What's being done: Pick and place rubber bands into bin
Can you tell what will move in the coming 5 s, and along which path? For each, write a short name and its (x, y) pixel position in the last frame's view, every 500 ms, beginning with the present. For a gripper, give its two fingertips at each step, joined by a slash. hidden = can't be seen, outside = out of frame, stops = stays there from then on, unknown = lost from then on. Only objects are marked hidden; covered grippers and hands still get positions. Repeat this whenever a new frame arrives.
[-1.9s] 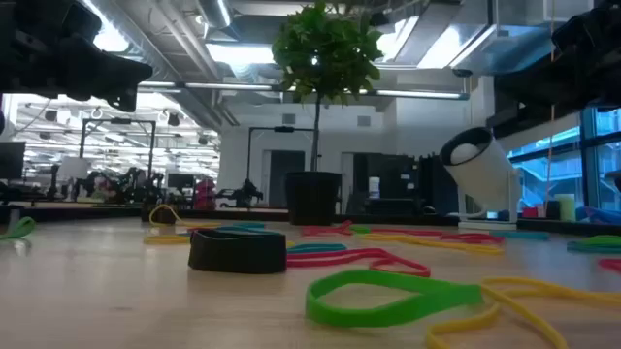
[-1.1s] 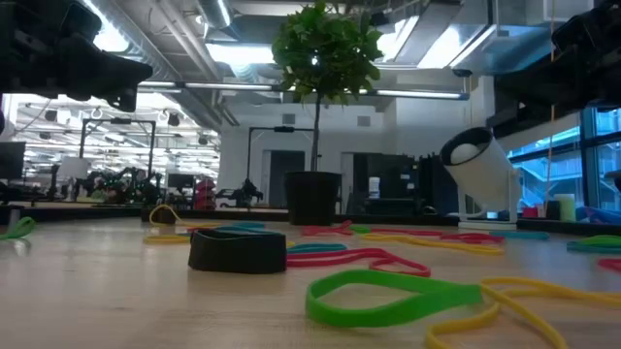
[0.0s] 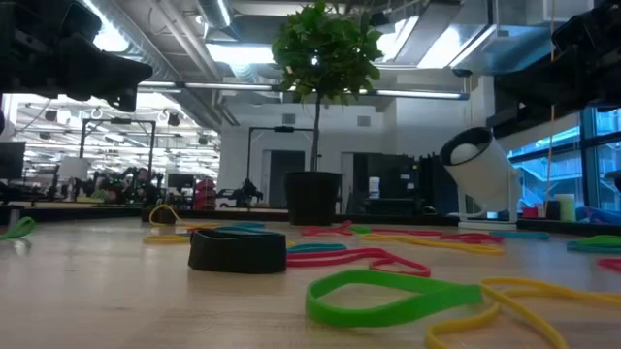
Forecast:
red rubber band: (472, 238) (472, 238) (472, 238) (472, 238) (472, 238) (470, 237) (468, 237) (460, 229) (372, 166) (242, 110) hidden
robot's right gripper: (498, 85)/(495, 87) (498, 85)/(495, 87) (498, 76)/(495, 78) (454, 78)/(454, 78) (449, 177)/(450, 177) (478, 236)/(489, 233) (487, 252)/(491, 251) (466, 221)/(467, 221) (378, 137)/(378, 137) (231, 49)/(231, 49) outside

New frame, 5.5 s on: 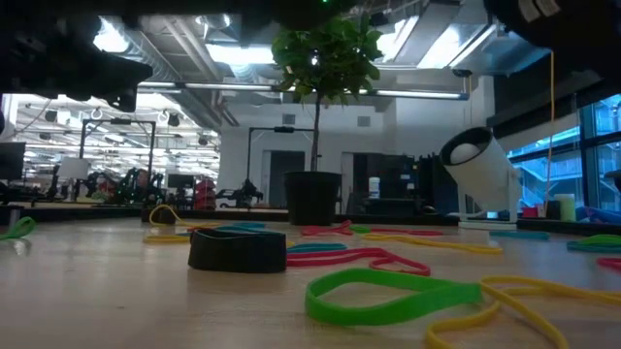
robot's left gripper: (149, 70)/(149, 70) (149, 70)/(149, 70) (149, 70)/(149, 70) (149, 70)/(149, 70) (149, 70)/(149, 70) (149, 70)/(149, 70) (150, 66)/(149, 65) (168, 83)/(168, 83) (168, 84)/(168, 84) (186, 95)/(186, 95) (170, 139)/(170, 139)
robot's right gripper: outside outside outside outside (263, 114)/(263, 114) (391, 188)/(391, 188) (401, 194)/(401, 195) (393, 191)/(393, 191) (437, 148)/(437, 148) (454, 164)/(454, 164) (466, 192)/(466, 192)

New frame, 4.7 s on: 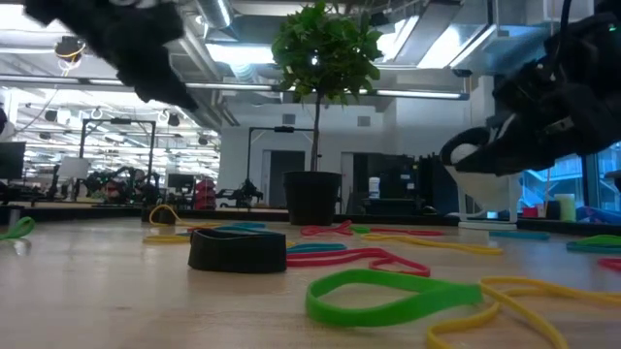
green rubber band: (17, 230) (17, 230) (17, 230) (17, 230) (8, 236) (14, 188) hidden hidden hidden hidden hidden
robot's left gripper: (196, 111)/(196, 111) (121, 154)/(123, 154) (45, 181)/(62, 187) (7, 209)/(21, 223) outside (23, 167)/(23, 167) (7, 35)/(7, 35) outside outside outside (107, 102)/(112, 101)
robot's right gripper: (457, 172)/(457, 172) (472, 203)/(472, 203) (478, 208)/(478, 208) (476, 205)/(476, 205) (475, 202)/(474, 203) (470, 193)/(469, 193) (469, 190)/(468, 190) (457, 160)/(456, 161) (444, 149)/(444, 150) (439, 149)/(439, 150) (441, 153)/(440, 154)

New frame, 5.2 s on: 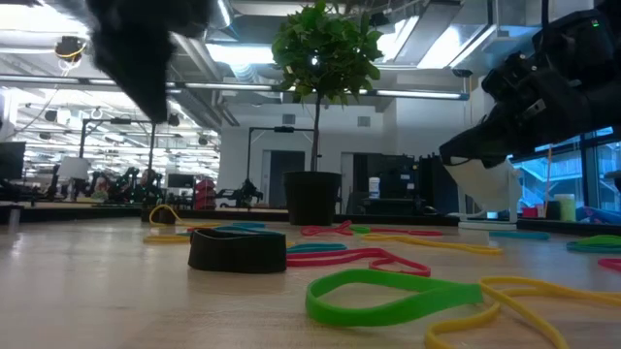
blue rubber band: (519, 235) (519, 235) (519, 235) (519, 235) (518, 234) (516, 234) (424, 151) (356, 84) (330, 96) (342, 108) (334, 99)
robot's left gripper: (166, 128)/(169, 128) (231, 179)/(231, 179) (219, 192)/(219, 192) (207, 149)/(207, 149) (201, 151)/(201, 151) (206, 144)/(206, 141) (258, 99)/(257, 87) (305, 96)/(310, 84) (324, 105)/(328, 93) (324, 105)/(327, 96) (325, 100)/(328, 90)
robot's right gripper: (441, 153)/(440, 154) (441, 153)/(441, 154) (435, 172)/(435, 173) (526, 208)/(528, 207) (533, 238)/(542, 235) (515, 231)/(516, 231) (392, 102)/(392, 102) (358, 91)/(358, 91) (332, 101)/(332, 101) (347, 128)/(347, 128) (335, 108)/(335, 108)

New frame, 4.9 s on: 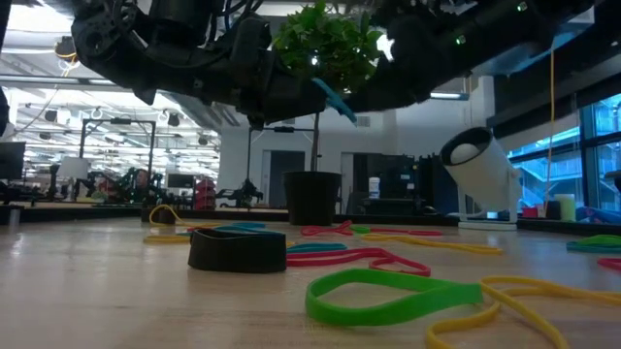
blue rubber band: (335, 100) (331, 94) (304, 92) (246, 98) (211, 102) hidden hidden hidden hidden hidden hidden
robot's left gripper: (324, 105)/(327, 96) (327, 91)/(329, 84) (327, 92)/(327, 92) (296, 132)/(296, 132) (161, 60)/(161, 60) outside outside outside outside (114, 114)/(118, 115) (161, 145)/(169, 148)
robot's right gripper: (338, 113)/(338, 113) (336, 110)/(336, 110) (335, 109)/(337, 112) (360, 139)/(365, 138) (372, 160)/(378, 157) (373, 161)/(379, 158) (371, 159)/(377, 156) (369, 157)/(375, 155) (372, 159)/(378, 158) stops

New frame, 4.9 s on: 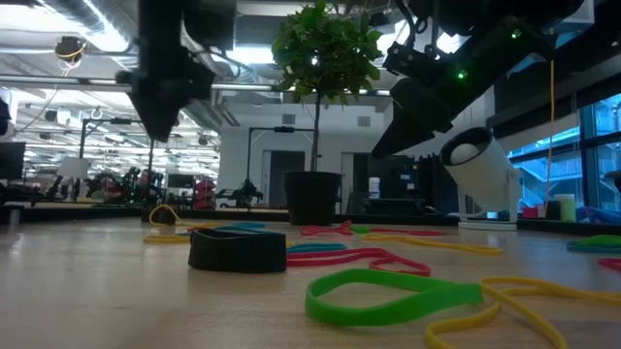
black rubber band: (153, 214) (153, 214) (153, 214) (153, 214) (152, 214) (153, 212) (153, 204) (158, 174) hidden hidden hidden
robot's left gripper: (156, 140)/(163, 143) (157, 182)/(165, 185) (150, 214)/(156, 217) (154, 220)/(155, 220) (156, 220)/(158, 222) (151, 218)/(161, 222) (143, 214)/(154, 221) (157, 171)/(168, 174) (115, 104)/(127, 98) outside outside
robot's right gripper: (373, 162)/(378, 160) (377, 167)/(382, 165) (381, 170)/(385, 167) stops

